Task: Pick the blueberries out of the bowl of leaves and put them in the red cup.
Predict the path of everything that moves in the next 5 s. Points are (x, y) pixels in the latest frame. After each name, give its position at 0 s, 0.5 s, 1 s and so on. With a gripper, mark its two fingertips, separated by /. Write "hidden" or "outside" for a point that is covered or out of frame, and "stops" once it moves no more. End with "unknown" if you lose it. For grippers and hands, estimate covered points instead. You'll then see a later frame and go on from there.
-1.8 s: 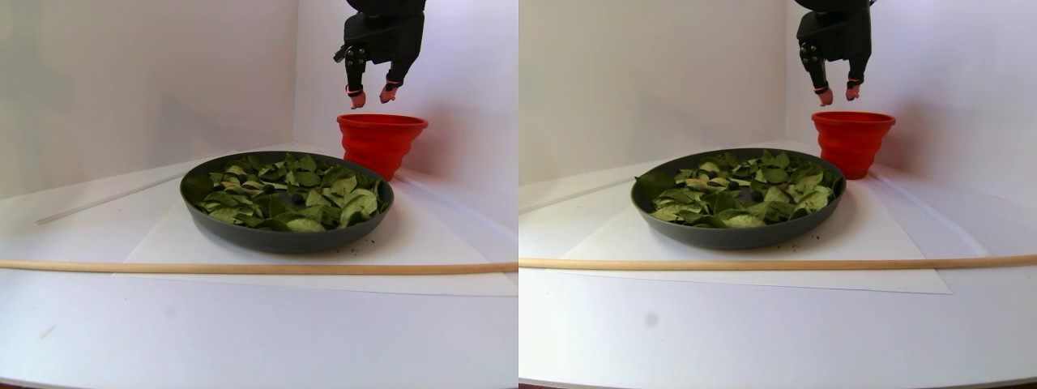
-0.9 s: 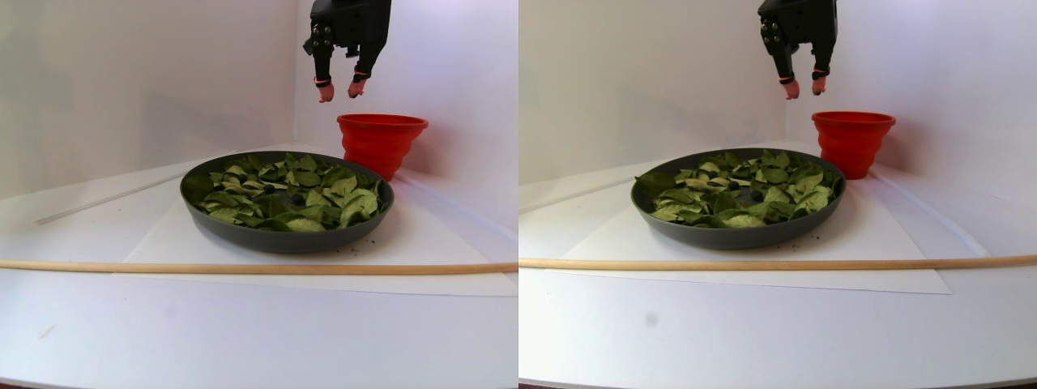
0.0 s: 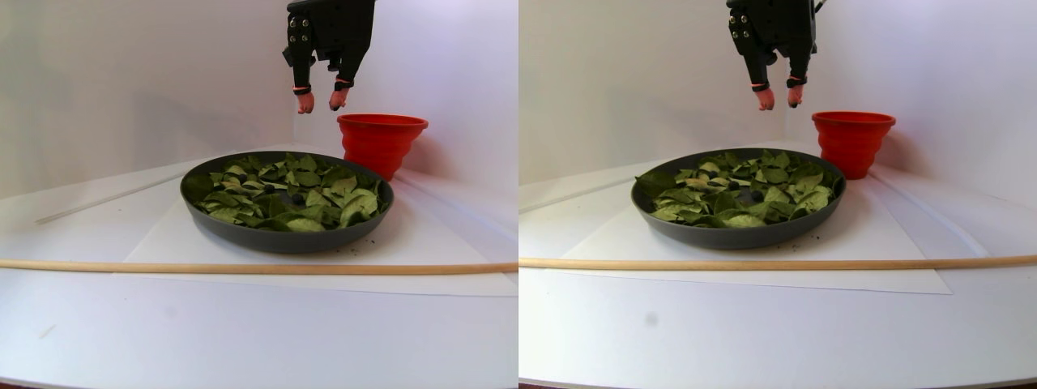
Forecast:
black gripper with pink fingertips: (305, 112)/(335, 109) (298, 107)/(330, 104) (291, 114)/(326, 111) (288, 122)/(323, 118) (286, 136)/(320, 132) (285, 152)/(319, 149) (284, 164)/(318, 161) (283, 173)/(317, 170) (282, 182)/(316, 178) (282, 190)/(314, 188) (282, 193)/(313, 191)

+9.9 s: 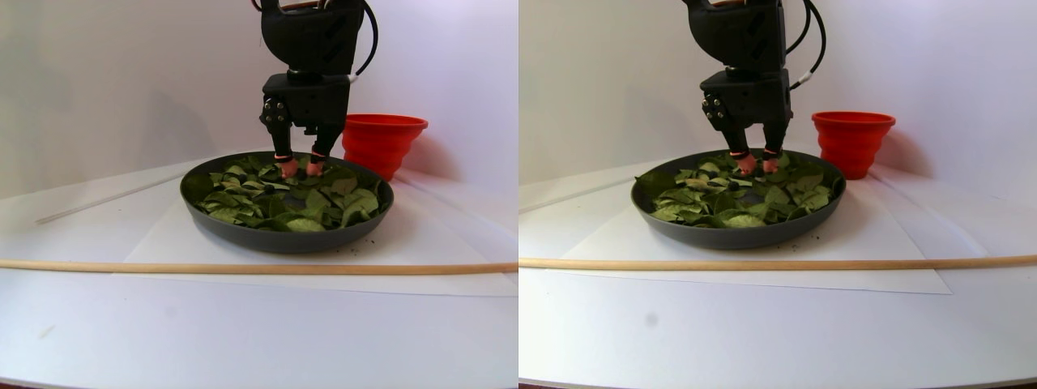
dark blueberry: (301, 175) (307, 161) (312, 147) (321, 132) (331, 116) (342, 100) (355, 90) (368, 90) (376, 92) hidden hidden
black gripper with pink fingertips: (290, 175)/(313, 173) (295, 161)/(317, 159) (301, 147)/(322, 144) (309, 132)/(330, 128) (320, 118)/(341, 113) (330, 104)/(352, 97) (344, 93)/(365, 87) (357, 94)/(378, 87) (364, 97)/(386, 91) stops

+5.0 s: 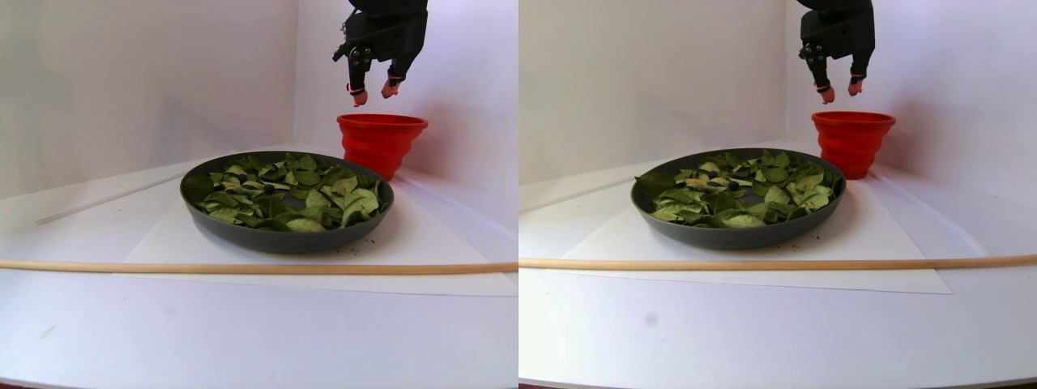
black gripper with pink fingertips: (360, 104)/(389, 97) (340, 106)/(369, 101) (321, 109)/(350, 105) (303, 114)/(332, 111) (289, 116)/(318, 112) (275, 117)/(305, 115) (265, 122)/(296, 120) (259, 127)/(290, 126) (253, 133)/(284, 131) (253, 146)/(284, 145) (254, 159)/(285, 157)

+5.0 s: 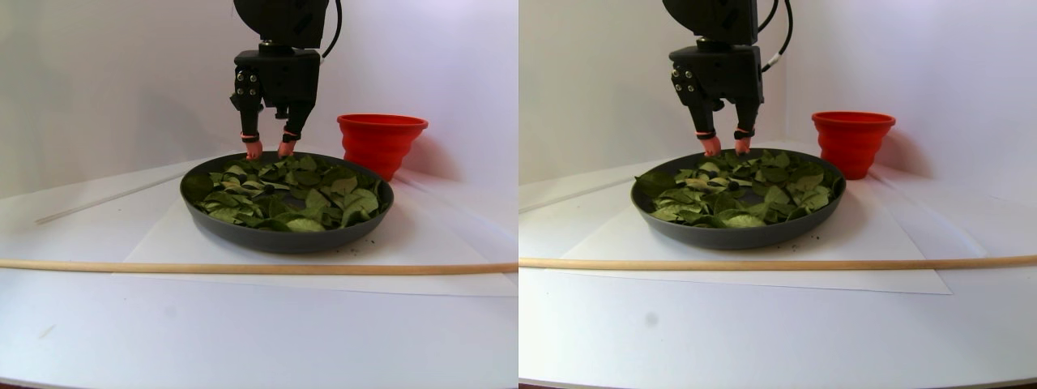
black gripper with pink fingertips: (254, 159)/(285, 157) (254, 167)/(284, 165) (254, 175)/(282, 173) (253, 181)/(282, 179) (253, 185)/(284, 183) (255, 189)/(284, 189) (258, 191)/(284, 191) (262, 191)/(286, 191) (264, 191)/(287, 191) (264, 191)/(287, 191) (265, 183)/(288, 182)

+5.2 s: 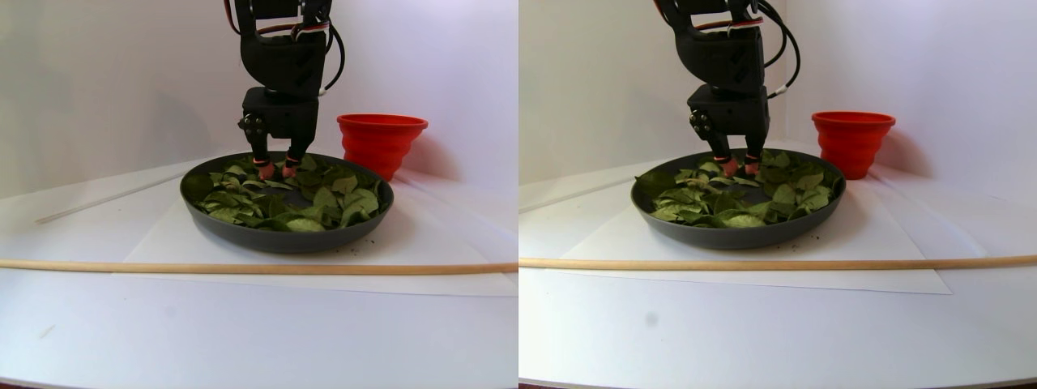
dark blueberry: (277, 177) (285, 164) (296, 154) (310, 140) (324, 125) (337, 111) (350, 97) (362, 94) (371, 103) (371, 105) hidden
black gripper with pink fingertips: (266, 178)/(288, 177) (274, 165)/(296, 162) (285, 157)/(308, 152) (299, 143)/(320, 137) (312, 129)/(333, 122) (325, 115)/(346, 108) (339, 101)/(360, 94) (351, 97)/(372, 90) (360, 106)/(381, 98) (354, 107)/(377, 100) (341, 103)/(368, 96)

